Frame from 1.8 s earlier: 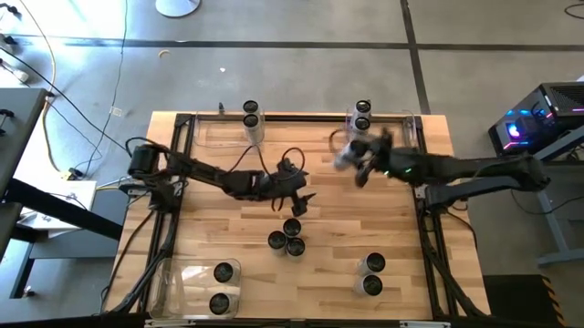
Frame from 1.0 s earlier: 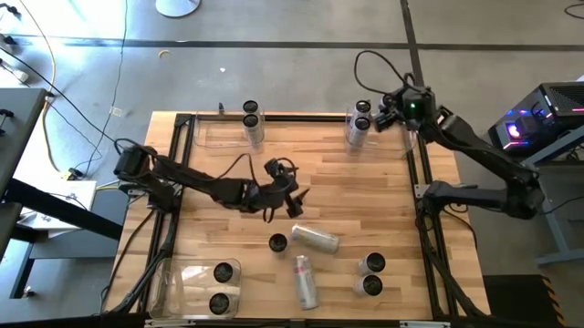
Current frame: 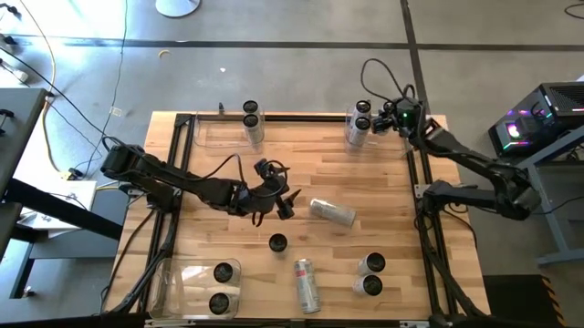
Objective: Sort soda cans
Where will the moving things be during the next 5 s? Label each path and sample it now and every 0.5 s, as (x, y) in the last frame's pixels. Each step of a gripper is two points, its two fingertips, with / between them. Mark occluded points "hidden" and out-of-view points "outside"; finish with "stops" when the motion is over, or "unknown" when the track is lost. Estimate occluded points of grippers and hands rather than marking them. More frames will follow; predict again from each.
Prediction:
silver soda can: (332, 212) (338, 195) (343, 179) (347, 167) (348, 160) (341, 163) (323, 167) (303, 169) (291, 169) hidden hidden
robot's left gripper: (290, 168)/(301, 188) (302, 183)/(306, 205) (314, 185)/(316, 206) (312, 174)/(315, 194) (312, 176)/(315, 197) (312, 176)/(315, 197) (305, 174)/(310, 194) (294, 165)/(290, 184) (295, 167)/(279, 176) (295, 170)/(285, 178) (330, 171)/(326, 184)
robot's right gripper: (379, 109)/(392, 106) (374, 113)/(386, 110) (380, 107)/(399, 103) (362, 153)/(372, 141) (361, 175)/(372, 161) (354, 183)/(362, 169) (344, 193)/(347, 174) (338, 184)/(340, 163) (348, 208)/(350, 187) (350, 213)/(354, 191) (350, 219)/(355, 196)

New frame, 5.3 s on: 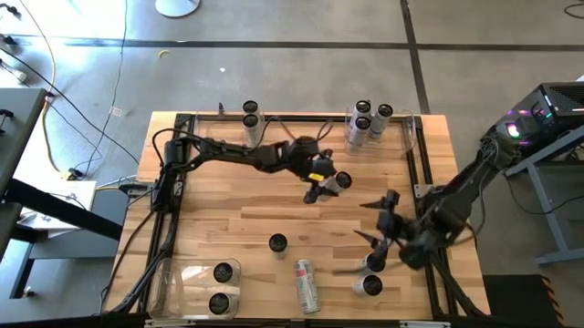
silver soda can: (332, 186) (323, 188) (320, 191) stops
silver soda can: (307, 285) (307, 285) (307, 285) (307, 285) (307, 285) (307, 285) (307, 285) (306, 284) (304, 282) (312, 268) (319, 255)
robot's left gripper: (342, 180)/(338, 194) (329, 178)/(331, 193) (326, 182)/(328, 197) (328, 182)/(328, 199) (319, 171)/(321, 191) (283, 187)/(289, 208) (275, 200)/(281, 221) stops
robot's right gripper: (353, 230)/(359, 207) (350, 236)/(357, 213) (347, 238)/(354, 215) (349, 244)/(353, 221) (345, 255)/(344, 230) (323, 283)/(308, 262) (326, 299)/(307, 287) (317, 291)/(299, 284) (311, 284)/(294, 276) (316, 282)/(306, 272) (326, 257)/(320, 241)

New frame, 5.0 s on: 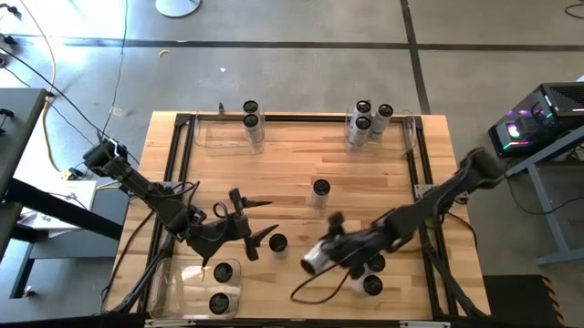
silver soda can: (319, 255) (345, 223) (350, 213) (354, 207) (355, 208) (355, 209) (344, 208) (316, 206) (284, 205) (253, 204) (235, 212)
robot's left gripper: (272, 203)/(278, 224) (285, 210)/(290, 231) (329, 202)/(332, 225) (346, 188)/(347, 214) (360, 196)/(360, 221) (366, 203)/(365, 221) (360, 205)/(359, 224) (297, 176)/(303, 195) (247, 176)/(254, 189) (244, 190)/(248, 202) (246, 204)/(247, 221)
robot's right gripper: (326, 257)/(320, 241) (349, 222)/(347, 205) (351, 214)/(350, 198) (351, 215)/(349, 199) (351, 216)/(349, 199) (351, 216)/(349, 200) (350, 220)/(347, 198) (351, 199)/(355, 176) (351, 204)/(353, 182) stops

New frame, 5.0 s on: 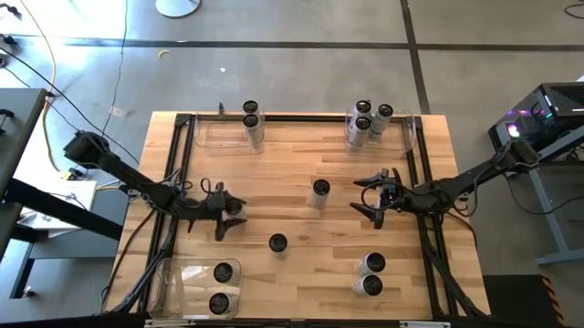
silver soda can: (235, 212) (236, 215) (236, 216) (234, 216) (234, 215) (235, 211) (236, 210) (239, 207) (235, 209) (205, 235) (189, 266)
robot's left gripper: (246, 204)/(247, 221) (247, 205)/(248, 221) (251, 203)/(251, 222) (239, 198)/(240, 217) (228, 197)/(231, 215) (230, 195)/(234, 213) (233, 196)/(238, 213) (234, 195)/(239, 211) (238, 189)/(241, 205) (208, 213)/(205, 233) (188, 255)/(188, 275)

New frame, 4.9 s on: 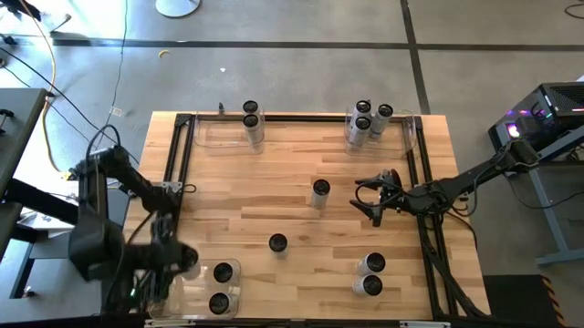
silver soda can: (189, 262) (193, 272) (196, 273) stops
robot's left gripper: (189, 249)/(189, 268) (193, 260)/(196, 277) (197, 265)/(201, 283) (198, 261)/(203, 283) (200, 256)/(203, 280) (237, 219)/(244, 241) (260, 212)/(266, 233) (296, 213)/(296, 236) (286, 214)/(287, 238) (296, 174)/(299, 194) (296, 182)/(299, 202)
robot's right gripper: (349, 200)/(355, 182) (349, 200)/(355, 182) (349, 199)/(355, 181) (349, 199)/(355, 181) (349, 199)/(355, 181) (335, 209)/(340, 186) (340, 230)/(342, 204) (346, 228)/(351, 203) (333, 226)/(342, 201) (342, 226)/(340, 198) (345, 230)/(337, 201)

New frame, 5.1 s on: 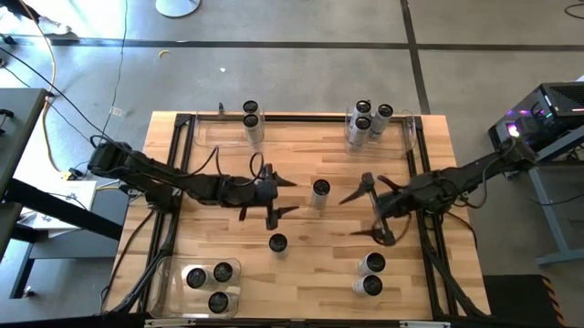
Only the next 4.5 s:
robot's left gripper: (297, 187)/(299, 207) (292, 222)/(289, 245) (291, 224)/(288, 247) (270, 185)/(275, 208) (254, 170)/(264, 188) (245, 141)/(258, 154) (251, 151)/(261, 167) (257, 183)/(262, 205) (260, 192)/(266, 212) (257, 191)/(266, 209)
robot's right gripper: (348, 235)/(339, 206) (359, 241)/(351, 215) (364, 252)/(357, 225) (354, 185)/(365, 160) (352, 150)/(365, 131) (346, 143)/(359, 125) (328, 195)/(327, 169) (318, 210)/(319, 185) (311, 235)/(307, 209) (284, 257)/(280, 232)

